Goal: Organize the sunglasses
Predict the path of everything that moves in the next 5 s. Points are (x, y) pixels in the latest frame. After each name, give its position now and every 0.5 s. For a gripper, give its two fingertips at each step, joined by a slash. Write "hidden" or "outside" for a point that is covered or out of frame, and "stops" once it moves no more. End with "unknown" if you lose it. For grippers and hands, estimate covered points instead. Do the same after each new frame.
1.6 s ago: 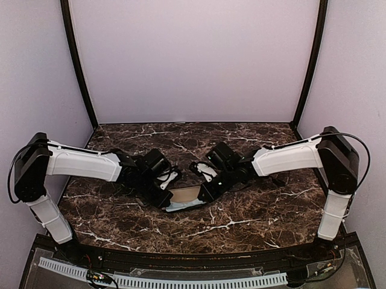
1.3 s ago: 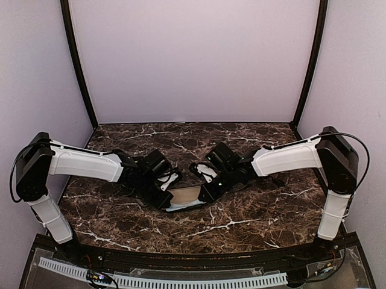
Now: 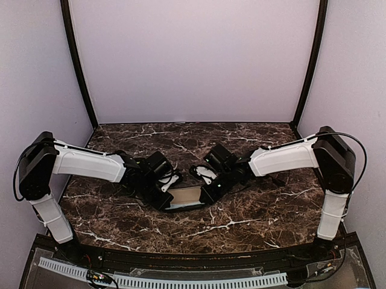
robot's left gripper: (168, 207)/(168, 207) (168, 207)/(169, 207) (167, 205)/(170, 208) (168, 199)/(172, 202) (169, 189)/(176, 195) (171, 197)/(180, 203) (177, 202)/(185, 206) (178, 207)/(184, 210) (178, 212)/(184, 214) (177, 214)/(183, 216) (177, 215)/(184, 218)
robot's right gripper: (201, 201)/(201, 201) (200, 202)/(201, 202) (199, 203)/(201, 201) (198, 200)/(202, 198) (196, 191)/(204, 185) (193, 205)/(200, 198) (191, 208)/(198, 202) (192, 212)/(198, 206) (193, 216)/(199, 210) (192, 222)/(198, 213) (191, 223)/(197, 212)

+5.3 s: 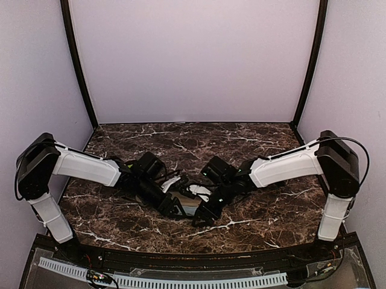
robot's left gripper: (178, 212)/(185, 216) (179, 208)/(186, 213) (178, 210)/(184, 214) (176, 199)/(183, 204) (172, 199)/(179, 203) (172, 204)/(176, 207) (173, 218)/(176, 220) (174, 219)/(178, 221) stops
robot's right gripper: (193, 226)/(199, 215) (191, 224)/(197, 213) (192, 220)/(198, 211) (194, 209)/(201, 202) (195, 202)/(201, 198) (193, 211)/(199, 208) (195, 213)/(201, 210) (195, 207)/(200, 204) stops

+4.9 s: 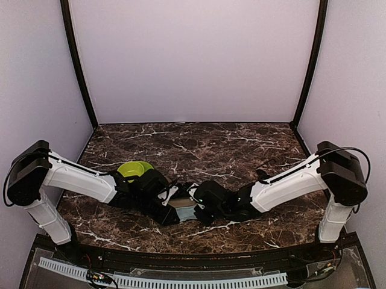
open black glasses case with tan lining: (180, 208) (180, 208) (180, 208) (180, 208) (180, 208) (180, 208) (179, 209) (178, 209) (174, 206) (170, 204) (169, 203)
light blue cleaning cloth: (183, 214) (183, 214) (183, 214) (184, 214) (184, 214) (184, 213) (184, 213) (182, 213) (179, 210) (176, 206) (175, 205)
robot's left gripper: (175, 220)/(179, 222) (176, 220)/(180, 222) (176, 220)/(180, 222) (176, 220)/(180, 222) (176, 220)/(180, 222) (176, 219)/(181, 222) (174, 219)/(181, 223) (173, 219)/(180, 223) (171, 216)/(179, 221) (171, 212)/(180, 218) (173, 211)/(182, 217)
robot's right gripper: (195, 210)/(200, 206) (195, 209)/(200, 204) (196, 208)/(199, 205) (197, 209)/(198, 208) (198, 207)/(198, 207) (197, 214)/(198, 213) (194, 215)/(197, 212) (191, 224)/(195, 219) (191, 218)/(194, 215) (189, 216)/(193, 212) (190, 211)/(195, 206)

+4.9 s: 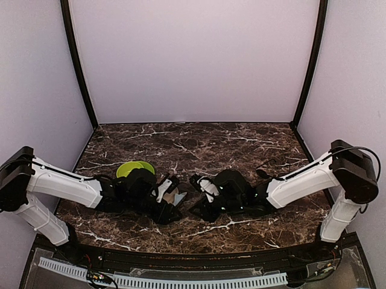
open black glasses case with tan lining: (168, 203) (173, 206) (177, 209) (179, 211) (181, 211) (183, 211) (184, 211) (182, 208) (182, 207) stops
light blue cleaning cloth: (174, 204) (178, 209) (182, 213) (183, 215) (185, 216) (186, 217) (186, 217) (185, 216) (184, 214) (183, 212) (183, 211)
robot's left gripper: (173, 211)/(182, 217) (176, 218)/(183, 226) (180, 221)/(187, 230) (181, 224)/(189, 233) (182, 224)/(189, 233) (180, 225)/(187, 235) (180, 223)/(187, 234) (179, 215)/(187, 225) (176, 214)/(184, 225) (176, 214)/(184, 223) (173, 203)/(182, 212)
robot's right gripper: (190, 211)/(195, 206) (190, 204)/(195, 200) (186, 204)/(191, 201) (189, 207)/(194, 205) (192, 212)/(196, 209) (196, 213)/(199, 211) (196, 216)/(198, 215) (195, 216)/(198, 214) (195, 215)/(198, 213) (197, 209)/(201, 206) (198, 206)/(205, 202)

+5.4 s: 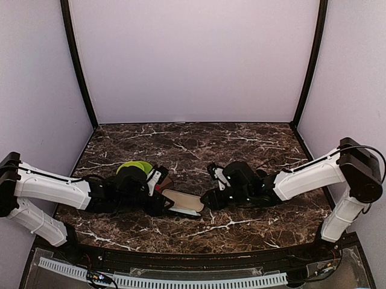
open black glasses case with tan lining: (183, 204) (181, 206) (177, 207) (175, 206) (174, 207) (170, 205) stops
light blue cleaning cloth: (183, 211) (183, 213) (182, 212) (182, 209) (179, 210) (184, 205) (215, 211) (232, 230) (226, 232) (222, 231) (221, 231)
robot's left gripper: (164, 197)/(174, 204) (169, 209)/(176, 214) (175, 219)/(176, 220) (178, 217)/(178, 217) (178, 206)/(179, 206) (184, 200)/(184, 200) (222, 191)/(223, 191) (237, 225)/(238, 225) (224, 213)/(225, 213) (204, 223)/(204, 224) (201, 219)/(205, 224)
robot's right gripper: (201, 200)/(212, 196) (194, 203)/(201, 199) (193, 200)/(197, 197) (194, 201)/(197, 198) (194, 204)/(196, 202) (194, 198)/(201, 194) (226, 173)/(235, 171) (251, 176)/(261, 176) (247, 184)/(256, 183) (235, 193)/(244, 192) (224, 210)/(232, 207)

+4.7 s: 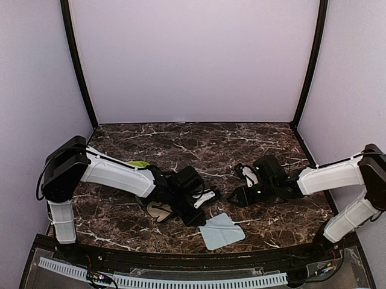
robot's left gripper: (203, 223)/(204, 224) (200, 215)/(205, 222) (200, 207)/(206, 214) (195, 210)/(201, 217) (201, 208)/(207, 215) (203, 207)/(209, 214) (204, 206)/(208, 212) (206, 210)/(207, 211) (206, 213)/(206, 214) (207, 212)/(207, 212) (207, 206)/(211, 210)
robot's right gripper: (228, 201)/(237, 198) (221, 213)/(229, 209) (220, 216)/(224, 213) (222, 213)/(222, 212) (231, 208)/(232, 208) (233, 207)/(234, 207) stops

